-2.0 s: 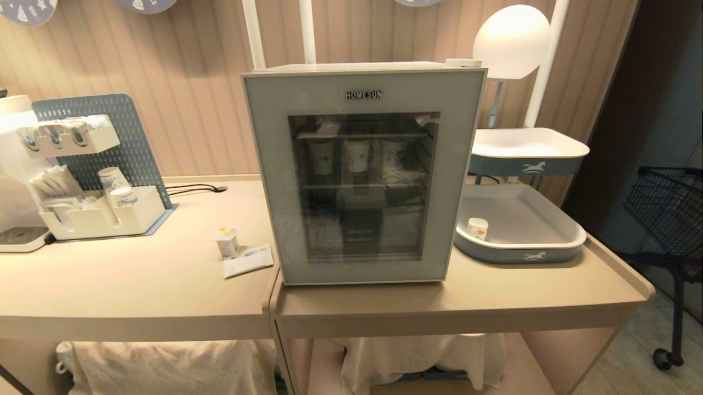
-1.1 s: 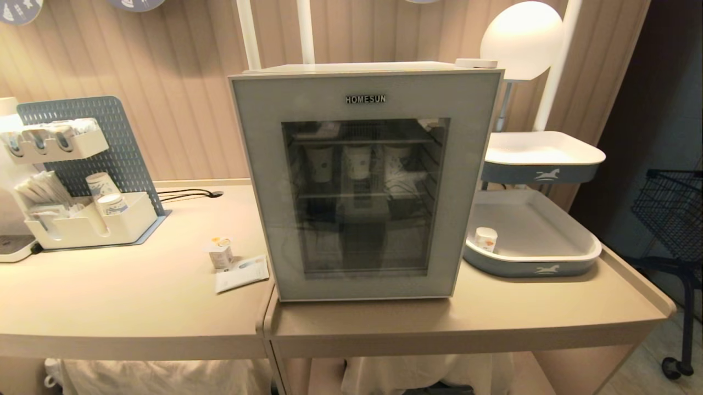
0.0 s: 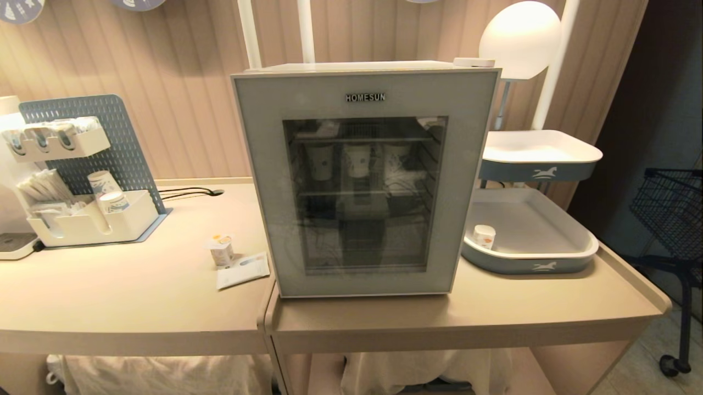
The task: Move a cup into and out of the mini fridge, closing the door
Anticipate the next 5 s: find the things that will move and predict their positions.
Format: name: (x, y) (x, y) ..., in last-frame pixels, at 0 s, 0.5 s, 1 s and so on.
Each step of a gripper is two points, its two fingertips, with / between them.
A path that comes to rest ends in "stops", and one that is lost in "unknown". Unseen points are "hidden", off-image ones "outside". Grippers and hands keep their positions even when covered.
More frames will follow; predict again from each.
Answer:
mini fridge glass door: (367, 182) (367, 182) (366, 182) (366, 182) (366, 182) (366, 182) (364, 186) (359, 196) (357, 210) (365, 220) (373, 229)
robot's left gripper: outside outside (171, 159)/(188, 152) (228, 186)/(241, 184) (254, 187)/(260, 197) (267, 198)/(273, 209) (267, 216)/(269, 226) (255, 228)/(250, 246) (220, 251)/(213, 264) (224, 231)/(225, 231) (290, 265)/(291, 265)

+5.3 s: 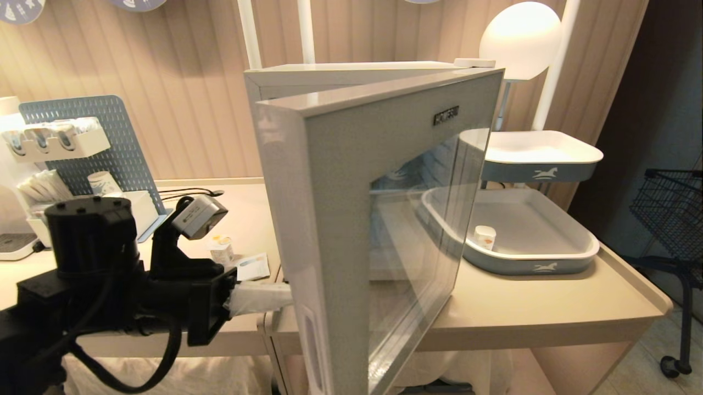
mini fridge glass door: (379, 236) (534, 245) (571, 243) (579, 237) (587, 232) (588, 232) (588, 233) (586, 231) (580, 225) (588, 219) (596, 213)
small white yogurt cup: (221, 251) hidden hidden hidden (221, 251) (221, 251) (221, 251) (222, 250) (225, 245) (244, 239) (262, 233)
robot's left gripper: (301, 291)/(301, 292) (422, 305)/(423, 308) (619, 372)/(624, 376) (542, 326)/(547, 329) (186, 133)/(188, 132) outside outside outside stops

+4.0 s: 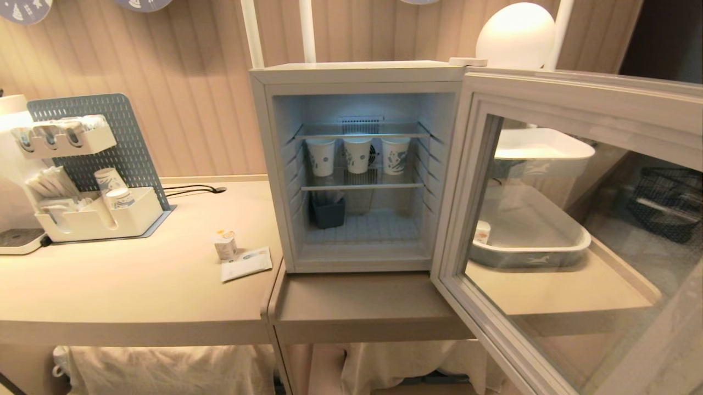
mini fridge glass door: (580, 225) (588, 219) (596, 213) (611, 207) (638, 203) (663, 201) (683, 201) (696, 201) (700, 230) (696, 267) (694, 279)
small white yogurt cup: (225, 245) (244, 239) (262, 233) (286, 229) (320, 228) (353, 227) (387, 226) (416, 225) (428, 236) (435, 251) (437, 256)

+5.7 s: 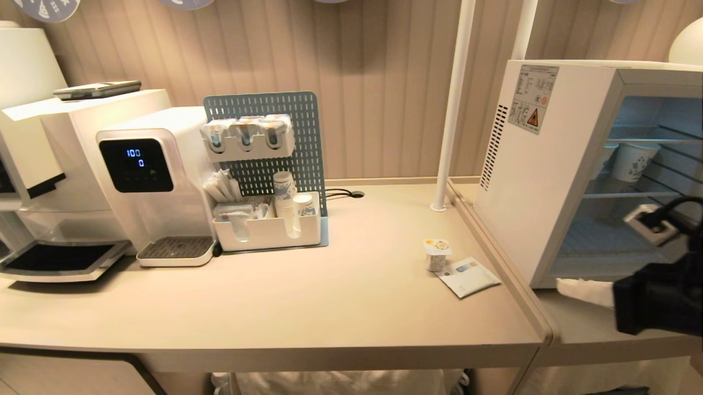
robot's right gripper: (561, 296)/(563, 296) (472, 269)/(474, 269) (449, 276)/(473, 271) (437, 275)/(472, 268) (427, 269)/(464, 261) (424, 255)/(462, 248) (431, 256)/(456, 251) (438, 257)/(458, 254) (452, 242)/(475, 239) (586, 189)/(629, 191) outside

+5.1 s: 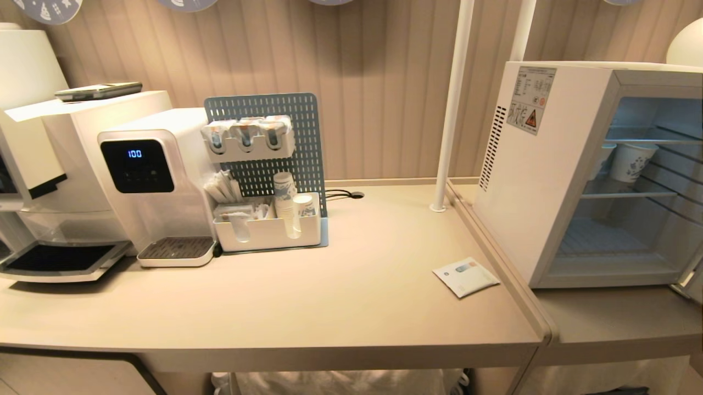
mini fridge glass door: (694, 279) (694, 279) (694, 279) (695, 273) (694, 253) (691, 233) (684, 221) (680, 228) (687, 241) stops
robot's right gripper: outside outside outside outside outside outside outside outside outside outside (648, 200)/(686, 202)

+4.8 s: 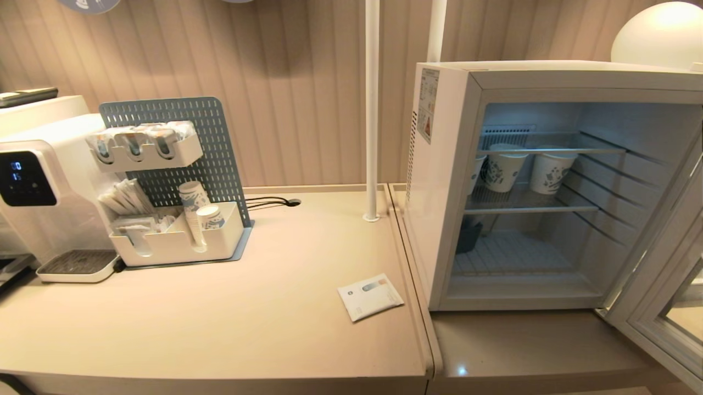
small white yogurt cup: hidden (583, 170) (562, 166) (560, 178) (551, 187) (543, 190) (535, 190) (527, 188) stops
robot's right gripper: outside (577, 172)/(608, 172) (542, 186)/(569, 187) (548, 179)/(574, 180) (539, 186)/(565, 187) (528, 192)/(552, 193) (514, 207)/(535, 207) (507, 209)/(525, 209) (506, 202)/(523, 203) (505, 203)/(523, 204) (504, 202)/(537, 203)

